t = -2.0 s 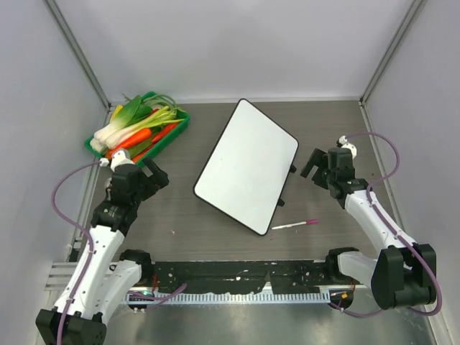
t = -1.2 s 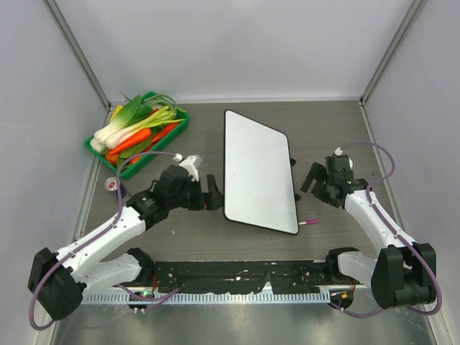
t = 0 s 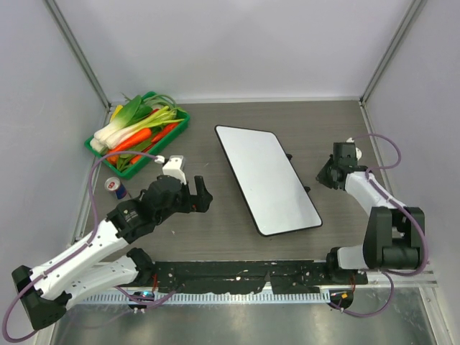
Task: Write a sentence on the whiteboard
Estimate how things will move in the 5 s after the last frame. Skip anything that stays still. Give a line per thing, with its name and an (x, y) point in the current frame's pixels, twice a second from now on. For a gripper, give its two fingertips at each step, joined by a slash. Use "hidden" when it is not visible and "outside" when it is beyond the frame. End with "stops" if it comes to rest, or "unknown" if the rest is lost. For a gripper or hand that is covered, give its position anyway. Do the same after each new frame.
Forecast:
black-framed whiteboard: (268, 180) (268, 180) (261, 181) (239, 182) (221, 177) (214, 175) stops
robot's left gripper: (186, 195)/(211, 196) (183, 194)/(208, 195) (176, 189)/(203, 189) (171, 189)/(198, 189) (170, 188)/(197, 188) (171, 188)/(198, 188) (175, 190)/(202, 190) (177, 189)/(204, 189) (178, 185)/(205, 186) stops
robot's right gripper: (317, 179)/(320, 181) (312, 187)/(312, 187) (301, 187)/(301, 187) (276, 197)/(277, 197) (254, 205)/(254, 205) (241, 216)/(241, 216) (254, 208)/(275, 207) (260, 197)/(277, 194) (255, 189)/(261, 187) (258, 195)/(258, 194) (251, 208)/(252, 208)

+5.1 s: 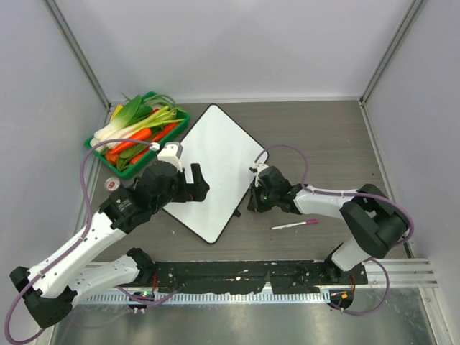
black-framed whiteboard: (211, 173) (208, 173) (208, 173) (208, 173) (207, 173) (210, 173) (229, 171) stops
robot's left gripper: (182, 185)/(208, 185) (180, 186)/(206, 186) (180, 187)/(206, 186) (181, 187)/(207, 187) (181, 188)/(207, 187) (183, 189)/(209, 189) (187, 191)/(212, 191) (188, 191)/(213, 192) (198, 191)/(223, 196) (233, 196)/(253, 210) (272, 212)/(284, 230)
robot's right gripper: (249, 208)/(250, 208) (228, 225)/(229, 224) (237, 218)/(250, 212) (250, 207)/(261, 202) (249, 201)/(256, 198) (253, 203)/(257, 202) (263, 212)/(267, 212) (263, 218)/(281, 217) (259, 205)/(282, 204) (289, 172)/(308, 171) (311, 168)/(331, 171)

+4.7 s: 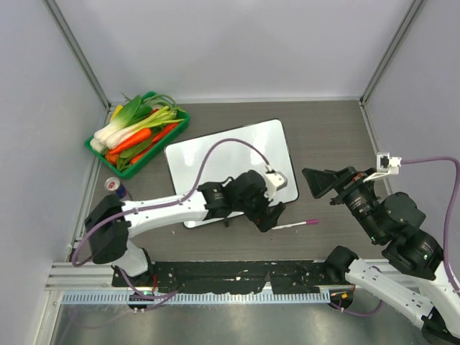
white marker with magenta cap: (295, 224) (295, 224) (295, 222) (302, 217) (273, 168) (231, 151) (230, 155) (236, 160) (238, 161) (239, 163) (243, 162)
robot's left gripper: (259, 204)/(275, 223) (278, 218)/(287, 233) (281, 227)/(283, 231) (286, 227)/(287, 228) (260, 178)/(261, 179) (214, 164)/(214, 164) (221, 172)/(222, 172) (225, 176)/(225, 176) stops
robot's right gripper: (303, 168)/(322, 169) (316, 168)/(336, 171) (318, 167)/(339, 171) (321, 164)/(343, 167) (292, 162)/(315, 161) (240, 177)/(253, 174) (234, 173)/(238, 169) (230, 171)/(233, 169) (229, 170)/(230, 169) (229, 173)/(229, 173) (228, 173)/(228, 173)

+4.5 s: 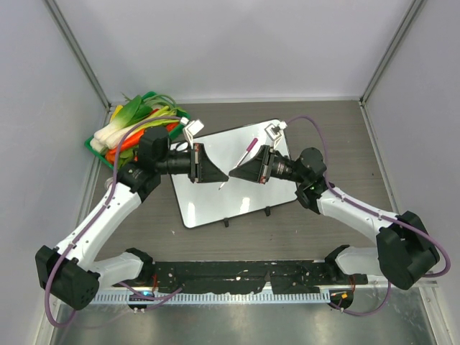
white marker with magenta cap: (239, 163) (244, 162) (249, 161) (254, 160) (262, 160) (273, 166) (286, 181) (293, 194) (287, 188) (281, 183) (280, 180)
robot's left gripper: (227, 177)/(227, 177) (227, 178)/(227, 178) (227, 180)/(227, 180) (223, 177)/(231, 179) (225, 174)/(233, 176) (205, 174)/(221, 178) (192, 206)/(211, 201) (187, 214)/(205, 208) (186, 213)/(204, 207) (187, 212)/(207, 209) (203, 226)/(227, 229)
robot's right gripper: (229, 173)/(229, 173) (228, 173)/(228, 173) (228, 173)/(228, 173) (239, 169)/(240, 168) (248, 168)/(249, 168) (261, 167)/(262, 167) (273, 186)/(274, 185) (280, 199)/(281, 199) (276, 195)/(278, 194) (270, 189)/(272, 188) (270, 185)/(272, 185)

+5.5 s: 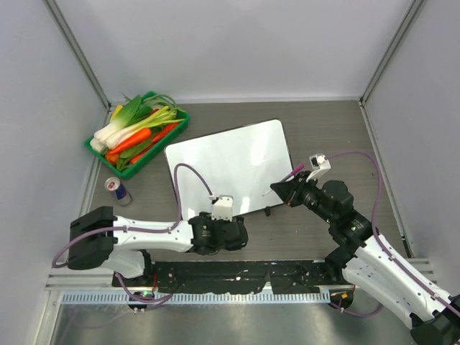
black-framed whiteboard: (231, 172) (231, 172) (231, 172) (233, 173) (241, 181) (248, 189) stops
white marker with magenta cap: (283, 180) (284, 180) (284, 180) (284, 180) (284, 180) (285, 180) (286, 179) (286, 179) (286, 179) (284, 176) (276, 169)
robot's left gripper: (213, 233)/(237, 236) (218, 232)/(237, 233) (220, 228)/(235, 228) (227, 222)/(228, 221) (232, 226)/(234, 226) (237, 242)/(239, 242) (231, 252)/(255, 254) (228, 255)/(255, 262) (232, 209)/(257, 214) (199, 172)/(221, 169) (175, 188)/(193, 180)
robot's right gripper: (273, 185)/(275, 184) (274, 185)/(275, 184) (274, 185)/(276, 185) (274, 185)/(276, 185) (275, 185)/(276, 185) (275, 185)/(277, 185) (275, 184)/(277, 184) (275, 184)/(277, 183) (276, 184)/(278, 183) (275, 182)/(277, 181) (265, 174)/(267, 174)

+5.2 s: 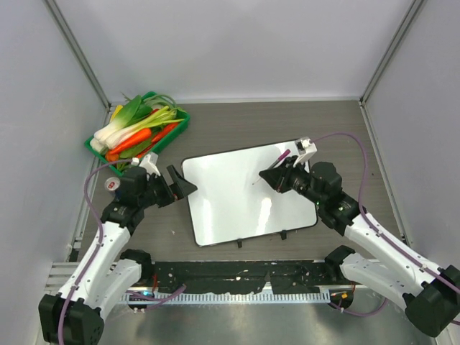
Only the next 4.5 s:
white marker with magenta cap: (272, 167) (264, 160) (257, 157) (246, 155) (239, 155) (231, 154) (224, 155) (220, 156) (216, 159) (213, 164)
robot's left gripper: (178, 194)/(196, 186) (188, 197)/(200, 192) (191, 199)/(201, 198) (198, 201)/(201, 201) stops
robot's right gripper: (261, 172)/(263, 172) (254, 166)/(255, 166) (247, 164)/(249, 163) (236, 163)/(238, 162) (231, 159)/(233, 158) (222, 160)/(225, 159) (216, 161)/(218, 160) (211, 163)/(213, 162) (209, 164)/(211, 163) (206, 170)/(208, 169)

